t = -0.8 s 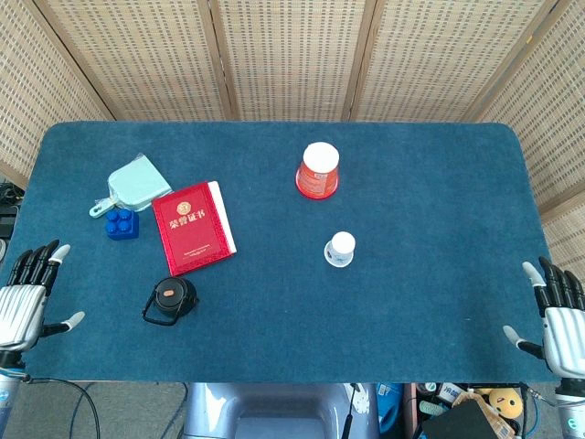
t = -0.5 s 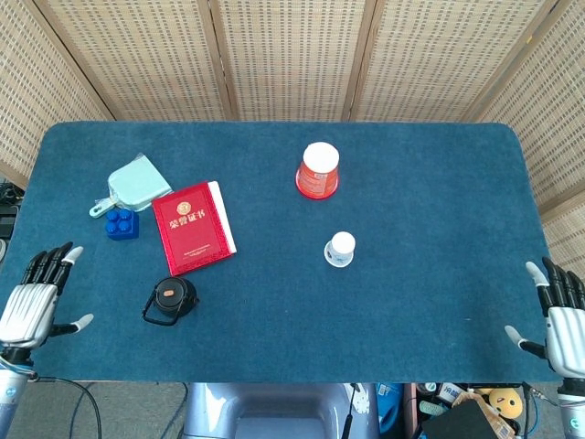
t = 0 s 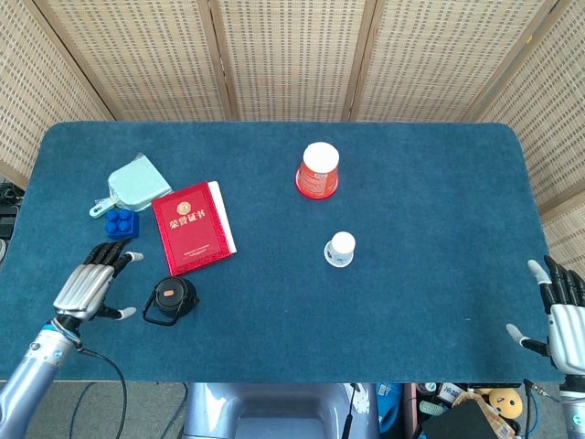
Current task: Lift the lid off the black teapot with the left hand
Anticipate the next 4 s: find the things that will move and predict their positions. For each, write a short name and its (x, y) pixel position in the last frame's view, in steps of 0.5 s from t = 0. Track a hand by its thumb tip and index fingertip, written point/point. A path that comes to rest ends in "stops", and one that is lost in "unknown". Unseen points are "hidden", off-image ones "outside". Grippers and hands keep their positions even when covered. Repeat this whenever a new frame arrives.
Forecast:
black teapot lid: (169, 293) (169, 293) (169, 293) (169, 293) (169, 293) (169, 293) (159, 284) (121, 290) (117, 294)
left robot hand: (133, 310)/(142, 256) (152, 295)/(156, 275) (159, 297)/(163, 280) (165, 299)/(169, 285) (167, 298)/(171, 288) (168, 298)/(171, 289) (158, 288)/(160, 279) (119, 296)/(121, 287) (116, 299)/(117, 290)

